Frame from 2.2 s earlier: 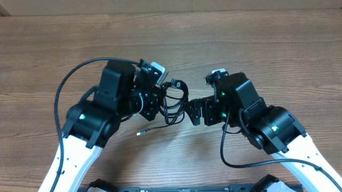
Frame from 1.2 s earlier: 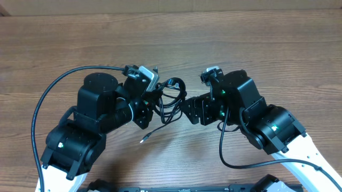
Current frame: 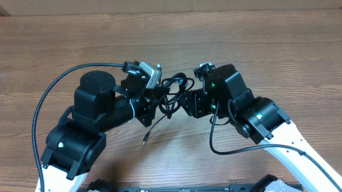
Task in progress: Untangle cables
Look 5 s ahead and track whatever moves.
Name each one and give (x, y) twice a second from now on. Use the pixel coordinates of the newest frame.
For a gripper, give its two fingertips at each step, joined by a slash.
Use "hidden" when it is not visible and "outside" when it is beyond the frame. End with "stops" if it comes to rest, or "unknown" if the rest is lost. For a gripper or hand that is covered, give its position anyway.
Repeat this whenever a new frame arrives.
tangled black cables: (172, 96) (172, 93) (170, 89) (173, 101) (172, 101) (175, 102) (176, 102) (176, 102) (175, 97) (173, 83) (168, 83)
robot's left gripper: (168, 88)/(168, 89) (168, 85)/(168, 86) (158, 81)/(159, 81) (138, 80)/(140, 81) (143, 90)/(148, 93) (157, 86)/(163, 89) (164, 81)/(173, 88) (165, 81)/(172, 91) (168, 85)/(169, 85) (168, 68)/(168, 68) (155, 58)/(155, 59)
robot's right gripper: (179, 100)/(191, 96) (181, 97)/(190, 95) (183, 97)/(193, 96) (186, 98)/(204, 96) (184, 100)/(211, 96) (198, 97)/(225, 97) (194, 105)/(219, 103) (194, 108)/(219, 105) (195, 112)/(220, 108) (195, 112)/(220, 108) (176, 109)/(195, 101)

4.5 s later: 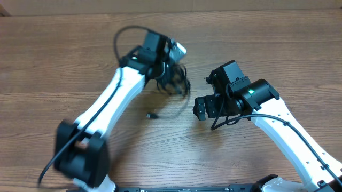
tangled black cables: (173, 83) (168, 83) (165, 84) (167, 85) (167, 74) (170, 68) (179, 67) (188, 66) (189, 67) (189, 68) (187, 74)
robot's left gripper: (168, 68)/(168, 68) (155, 58)/(155, 59) (155, 74)/(155, 75) (163, 90)/(163, 91) (159, 95)/(160, 95) (155, 102)/(155, 103) (151, 108)/(151, 109) (149, 108)/(150, 110) (150, 105)/(152, 107) (152, 101)/(155, 105) (152, 102)/(155, 105)
robot's right gripper: (195, 112)/(220, 108) (176, 109)/(195, 101) (167, 110)/(173, 96) (167, 95)/(171, 90) (173, 83)/(176, 82) (191, 73)/(196, 74) (197, 71)/(212, 75) (195, 74)/(214, 75) (191, 69)/(210, 70) (179, 76)/(194, 73) (180, 79)/(180, 79)

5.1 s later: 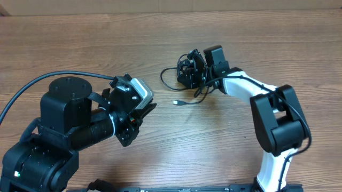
tangled black cables: (187, 76) (182, 91) (205, 96) (195, 102) (193, 101) (191, 102) (186, 106) (180, 113) (172, 111) (162, 97) (158, 87)
robot's left gripper: (153, 102)/(155, 104) (150, 103)/(153, 106) (151, 112)/(155, 118) (165, 104)/(167, 111) (175, 104)/(176, 113) (180, 106)/(180, 107) (180, 109)/(180, 109) (181, 115)/(181, 116) (165, 112)/(165, 112) (152, 95)/(152, 95) (146, 83)/(146, 83)
robot's right gripper: (179, 78)/(179, 78) (191, 67)/(191, 67) (204, 70)/(204, 70) (196, 78)/(196, 78) (193, 73)/(193, 73) (180, 76)/(180, 76) (183, 68)/(183, 68) (180, 84)/(194, 79) (188, 96)/(196, 94) (191, 102)/(203, 98) (183, 93)/(192, 84)

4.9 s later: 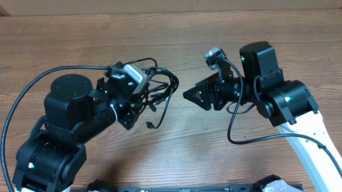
tangled black cables: (158, 87) (159, 85) (164, 85) (168, 89) (185, 85) (188, 79) (177, 85) (173, 101) (172, 119) (156, 135) (152, 125)
robot's left gripper: (147, 84)/(147, 84) (148, 80)/(149, 81) (162, 77)/(162, 78) (166, 79)/(166, 79) (166, 78)/(166, 78) (164, 79)/(166, 81) (157, 83)/(169, 94) (164, 94)/(164, 94) (163, 91)/(163, 91) (154, 86)/(154, 86) (125, 68)/(125, 68)
robot's right gripper: (185, 95)/(195, 86) (180, 92)/(186, 83) (182, 85)/(182, 85) (181, 83)/(181, 83) (200, 83)/(200, 83) (204, 79)/(204, 79) (189, 85)/(189, 85) (172, 97)/(172, 97) (180, 124)/(180, 124) (165, 150)/(165, 150) (165, 154)/(165, 154)

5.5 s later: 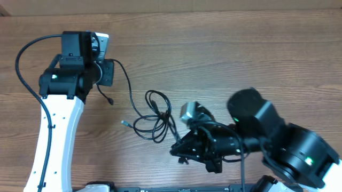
tangled black cables: (152, 115) (175, 112) (176, 117) (161, 117) (152, 99) (150, 92) (153, 92) (156, 92) (154, 92) (148, 92) (139, 87)
robot's left gripper: (102, 67)/(102, 67) (99, 72)/(112, 72) (141, 79)/(149, 88) (164, 93)/(164, 93) (147, 77)/(147, 77) (119, 64)/(119, 64) (120, 64)/(120, 64) (120, 64)/(120, 64) (127, 67)/(127, 67) (142, 62)/(142, 62) (132, 50)/(132, 50)
robot's right gripper: (173, 151)/(173, 151) (190, 121)/(190, 121) (181, 118)/(181, 118) (166, 124)/(166, 124) (174, 127)/(174, 127) (209, 121)/(209, 121) (255, 106)/(255, 106) (301, 101)/(312, 105) (244, 87)/(283, 91) (185, 96)/(216, 84) (161, 96)/(185, 81)

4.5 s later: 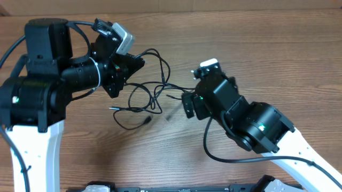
tangled black cables: (148, 92) (139, 87) (137, 87) (137, 88) (137, 85) (139, 83) (140, 89) (155, 81) (179, 64) (200, 54) (206, 65)
robot's left gripper: (142, 62)/(142, 62) (132, 50)/(132, 50) (133, 48)/(134, 48) (134, 49)/(134, 49) (128, 35)/(129, 35) (124, 17)/(124, 17) (132, 41)/(132, 41) (145, 40)/(145, 40) (137, 36)/(137, 36) (130, 33)/(130, 33) (112, 31)/(128, 33)
robot's right gripper: (185, 96)/(216, 84) (161, 96)/(185, 81) (151, 106)/(162, 92) (147, 107)/(161, 88) (145, 118)/(149, 96) (144, 116)/(146, 95) (153, 84)/(171, 68) (156, 76)/(165, 68) (206, 59)/(206, 59) (265, 56)/(265, 56) (249, 56)/(249, 56)

